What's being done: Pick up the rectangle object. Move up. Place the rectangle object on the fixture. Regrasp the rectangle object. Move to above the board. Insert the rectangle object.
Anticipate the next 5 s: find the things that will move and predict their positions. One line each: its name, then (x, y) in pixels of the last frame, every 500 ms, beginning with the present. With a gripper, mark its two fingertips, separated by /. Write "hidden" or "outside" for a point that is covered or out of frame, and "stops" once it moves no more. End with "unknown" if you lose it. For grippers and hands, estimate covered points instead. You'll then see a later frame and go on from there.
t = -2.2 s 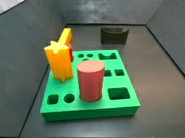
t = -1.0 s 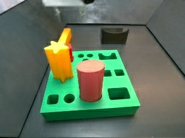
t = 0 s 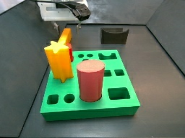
yellow rectangular block: (65, 39) (65, 39) (67, 39) (68, 39) (67, 37) (66, 30) (65, 22) (64, 12) (64, 6) (74, 11) (84, 12)
gripper: (78, 34)/(61, 34) (78, 37)/(62, 37) (74, 38)/(67, 38) (73, 37)/(66, 37) (75, 35)/(67, 36) (73, 28)/(66, 29) (73, 19)/(65, 19) (72, 8)/(63, 9) (73, 4)/(64, 5) (81, 9)/(73, 9) (90, 11)/(82, 12)

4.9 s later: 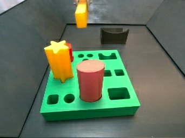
yellow rectangular block: (82, 13) (92, 8) (103, 0) (111, 0) (115, 4) (117, 10) (116, 23) (116, 25) stops
gripper: (89, 11)/(80, 12) (97, 11)/(89, 12) (105, 3)/(97, 4) (113, 2)/(105, 2) (120, 2)/(111, 2) (118, 19)/(110, 19) (117, 32)/(110, 32) (118, 34)/(110, 34) (124, 28)/(107, 28) (127, 15)/(109, 15) (132, 4)/(112, 3)

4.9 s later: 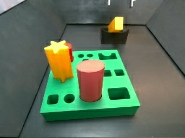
yellow rectangular block: (116, 25) (116, 25) (116, 25) (116, 25) (116, 25) (116, 25) (116, 25) (116, 25) (116, 25) (116, 25) (114, 22)
gripper: (131, 7)/(111, 6) outside outside outside outside outside outside outside (127, 16)/(108, 16) (126, 28)/(108, 29) (120, 23)/(112, 23)

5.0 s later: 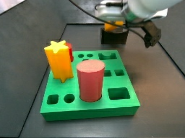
yellow rectangular block: (114, 22) (113, 9) (113, 0) hidden (97, 0) (90, 0) (90, 0) (97, 6) (103, 17) (109, 28) (111, 40)
gripper: (120, 23)/(112, 23) (120, 10)/(111, 10) outside outside outside outside outside outside outside (120, 19)/(103, 15) (119, 35)/(102, 28)

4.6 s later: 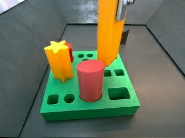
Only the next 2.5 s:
yellow rectangular block: (110, 30) (111, 43) (111, 55) (113, 65) (117, 72) (122, 71)
green shape board: (89, 83) (88, 83) (87, 84) (86, 85) stops
pink cylinder: (91, 81) (88, 82) (85, 83) (84, 84) (85, 84) (85, 84)
gripper: (120, 20)/(103, 15) (118, 39)/(101, 32) (114, 51)/(100, 41) (111, 65)/(102, 52) (117, 69)/(113, 56) (120, 67)/(118, 55)

